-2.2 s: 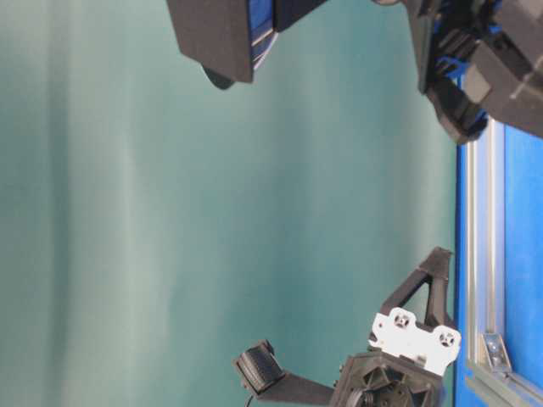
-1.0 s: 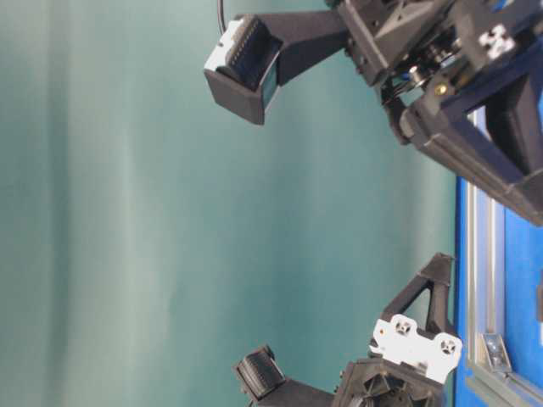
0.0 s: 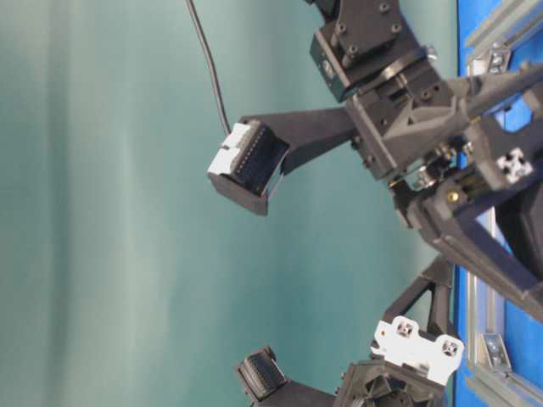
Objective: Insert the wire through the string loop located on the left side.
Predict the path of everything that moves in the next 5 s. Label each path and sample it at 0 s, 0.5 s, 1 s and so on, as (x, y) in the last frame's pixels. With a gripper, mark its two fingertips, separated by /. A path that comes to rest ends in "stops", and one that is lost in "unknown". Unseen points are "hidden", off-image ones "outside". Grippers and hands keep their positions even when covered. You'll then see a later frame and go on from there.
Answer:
left gripper: (451, 256)/(445, 254) (452, 259)/(446, 256) (452, 259)/(446, 257) (452, 259)/(446, 257) (452, 259)/(446, 257) (452, 259)/(446, 257) (452, 259)/(446, 257) (452, 259)/(446, 257) (452, 259)/(446, 257) (447, 270)/(441, 268) (455, 363)/(449, 361)

